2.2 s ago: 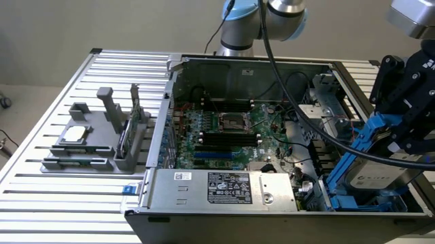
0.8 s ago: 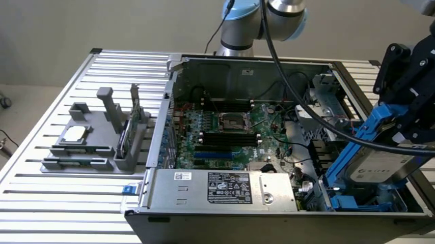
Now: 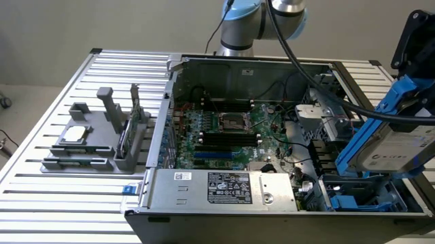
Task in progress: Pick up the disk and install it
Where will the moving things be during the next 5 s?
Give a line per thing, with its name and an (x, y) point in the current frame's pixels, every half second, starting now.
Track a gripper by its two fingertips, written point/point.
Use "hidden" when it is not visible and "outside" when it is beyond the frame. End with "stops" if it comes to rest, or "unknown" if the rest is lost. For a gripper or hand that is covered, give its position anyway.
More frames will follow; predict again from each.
hard disk in blue caddy: (407, 129) (411, 125) (415, 120) (416, 119) (416, 119) (416, 119) (412, 123) (408, 127) (404, 132) (400, 137) (397, 143)
gripper: (382, 124)/(392, 139) (393, 112)/(404, 127) (393, 112)/(404, 127) (393, 112)/(405, 127) (393, 112)/(405, 127) (393, 112)/(405, 127) (390, 115)/(401, 130) (385, 120)/(395, 135) (381, 126)/(391, 141) (378, 132)/(387, 147) (375, 138)/(384, 153)

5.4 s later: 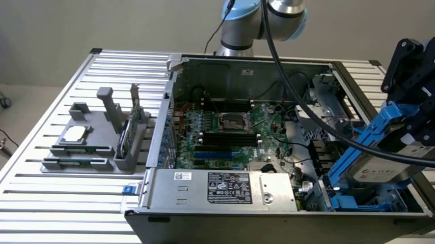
hard disk in blue caddy: (394, 147) (389, 150) (386, 153) (383, 156) (380, 159) (377, 163) (374, 166) (371, 169) (368, 173) (365, 176) (362, 179)
gripper: (373, 140)/(382, 155) (371, 144)/(379, 159) (368, 147)/(376, 162) (366, 148)/(374, 163) (364, 151)/(371, 166) (361, 154)/(368, 168) (358, 156)/(365, 171) (355, 160)/(362, 174) (352, 163)/(358, 177) (349, 166)/(355, 180) (346, 169)/(352, 183)

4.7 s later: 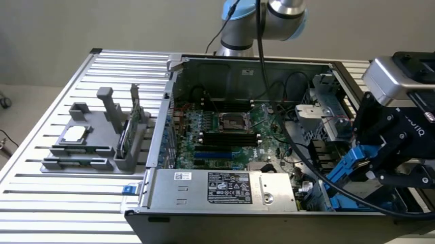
hard disk in blue caddy: (364, 177) (361, 180) (358, 183) (356, 184) (352, 189) (348, 195) stops
gripper: (347, 167)/(354, 181) (345, 170)/(351, 184) (342, 172)/(347, 186) (339, 174)/(344, 187) (337, 174)/(342, 188) (336, 172)/(343, 189) (339, 171)/(346, 188) (345, 169)/(353, 186) (349, 171)/(355, 183) (352, 173)/(354, 178) (357, 168)/(359, 172)

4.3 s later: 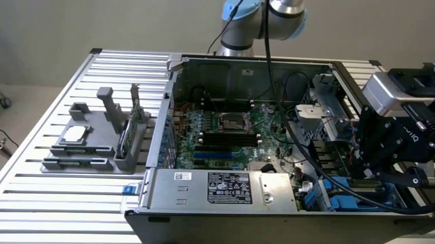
gripper: (351, 175)/(353, 179) (355, 169)/(358, 174) (357, 167)/(359, 172) (357, 167)/(360, 172) (357, 167)/(360, 172) (357, 167)/(360, 172) (357, 166)/(360, 173) (357, 161)/(362, 171) (368, 153)/(373, 163) (371, 152)/(375, 162) (371, 151)/(375, 161)

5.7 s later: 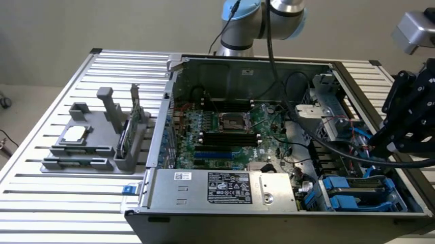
gripper: (371, 150)/(374, 160) (372, 150)/(374, 159) (372, 149)/(373, 158) (373, 149)/(373, 157) (374, 148)/(373, 156) (375, 148)/(373, 155) (375, 148)/(373, 155) (377, 147)/(373, 154) (378, 147)/(373, 153) stops

